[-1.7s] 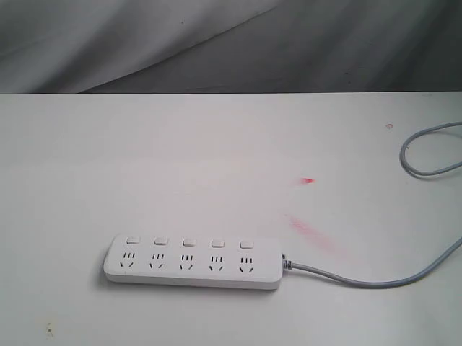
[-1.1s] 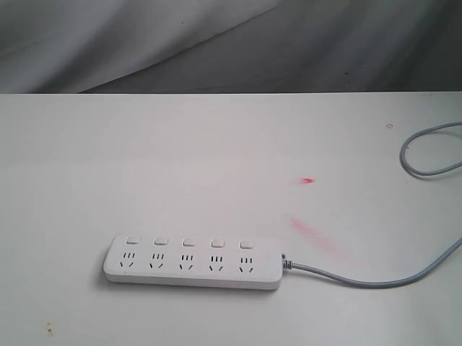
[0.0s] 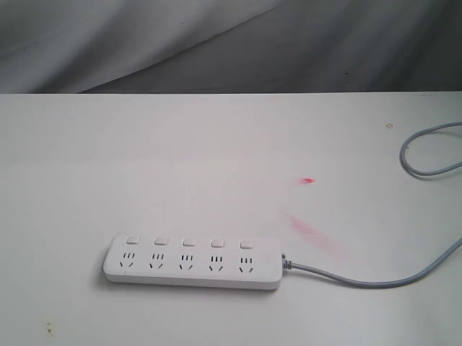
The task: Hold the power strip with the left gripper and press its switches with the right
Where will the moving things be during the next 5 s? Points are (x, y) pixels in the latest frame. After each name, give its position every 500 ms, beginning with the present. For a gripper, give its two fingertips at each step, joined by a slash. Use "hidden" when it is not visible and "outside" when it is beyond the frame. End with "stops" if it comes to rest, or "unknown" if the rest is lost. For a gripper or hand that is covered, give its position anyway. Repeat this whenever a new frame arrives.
robot's left gripper: outside outside outside outside outside outside outside (13, 145)/(14, 146) (23, 167)/(20, 207) (76, 196)/(65, 240) (106, 220)/(95, 261)

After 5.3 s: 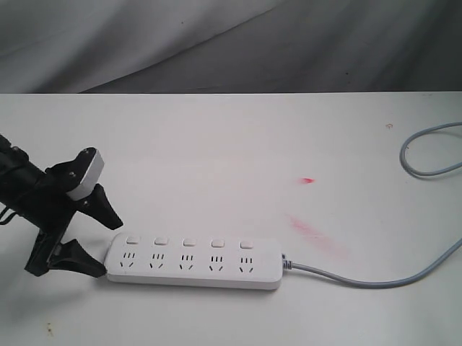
robot's left gripper: (110, 222)/(99, 263) (118, 227)/(106, 268) (118, 233)/(108, 270) stops
robot's right gripper: outside outside outside outside outside outside outside outside (336, 46)/(336, 46) (233, 139)/(233, 139) (163, 190)/(164, 188)

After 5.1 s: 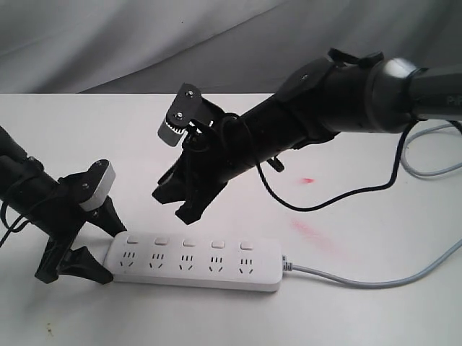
robot's right gripper: (158, 197)/(163, 187) (136, 215)/(154, 186) (118, 209)/(135, 180) (125, 233)/(140, 203) (125, 240)/(141, 209) (125, 231)/(141, 201) (126, 237)/(142, 206) (132, 240)/(148, 210) (133, 242)/(148, 211) (136, 243)/(152, 213) (142, 242)/(159, 212)

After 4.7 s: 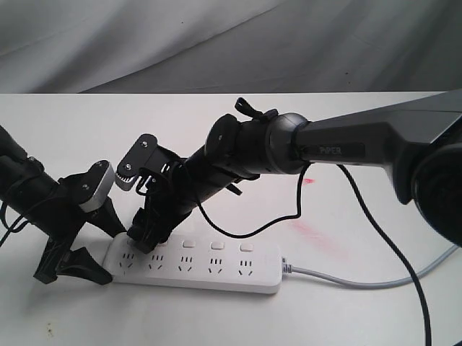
robot's right gripper: (143, 243)/(160, 213) (141, 242)/(158, 212) (139, 222)/(153, 190) (150, 217)/(163, 185) (152, 240)/(164, 208) (151, 239)/(163, 208) (151, 239)/(163, 208) (154, 236)/(166, 205) (162, 240)/(175, 210) (169, 243)/(183, 214) (166, 242)/(181, 213)

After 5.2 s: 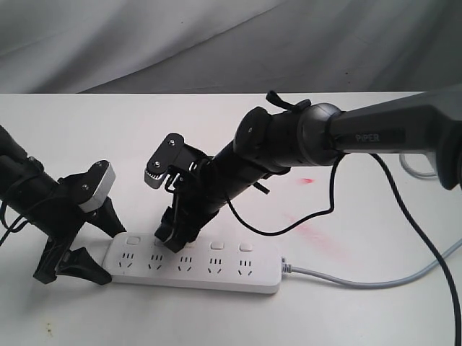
robot's right gripper: (166, 242)/(181, 213) (163, 241)/(179, 213) (164, 202)/(179, 172) (175, 216)/(188, 186) (185, 243)/(197, 214) (182, 242)/(195, 214) (180, 239)/(193, 211) (184, 238)/(196, 210) (187, 238)/(200, 209) (186, 242)/(198, 216) (204, 204)/(215, 178)

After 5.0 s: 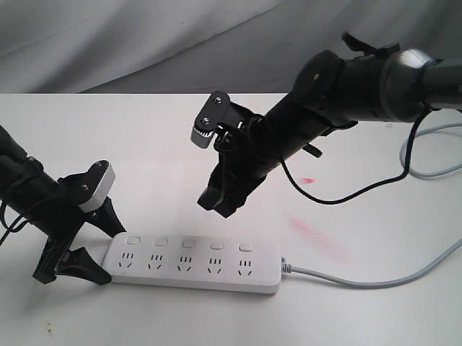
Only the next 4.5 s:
robot's right gripper: (204, 204)/(215, 178) (209, 235)/(219, 209) (210, 242)/(221, 216) (214, 242)/(224, 217) (217, 246)/(229, 222) (220, 217)/(231, 190) (240, 217)/(252, 191) (237, 238)/(248, 213) (243, 244)/(254, 219) (241, 248)/(253, 224)

